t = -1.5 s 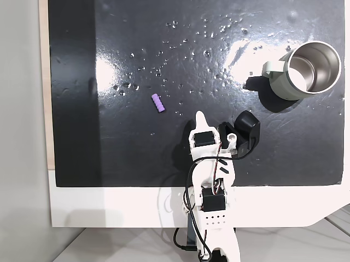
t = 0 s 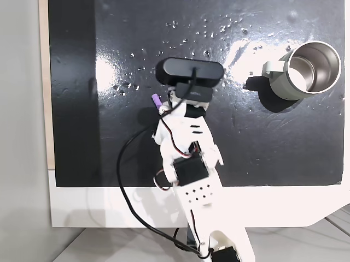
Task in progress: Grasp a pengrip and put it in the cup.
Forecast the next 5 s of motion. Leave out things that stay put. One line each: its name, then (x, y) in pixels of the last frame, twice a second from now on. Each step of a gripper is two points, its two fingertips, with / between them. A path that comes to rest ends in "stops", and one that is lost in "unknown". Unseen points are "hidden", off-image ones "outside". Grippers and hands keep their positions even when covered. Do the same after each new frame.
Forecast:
purple pen grip: (158, 103) hidden hidden hidden hidden hidden hidden hidden (331, 59) (333, 62) hidden
gripper: (173, 103)/(169, 102) (168, 106)/(148, 104) (167, 112)/(148, 112) (164, 106)/(145, 108) (162, 101)/(157, 102) (173, 97)/(172, 97) (217, 85)/(216, 85) (301, 86)/(300, 86) (327, 58)/(326, 58) (329, 61)/(325, 57) (330, 61)/(313, 45)

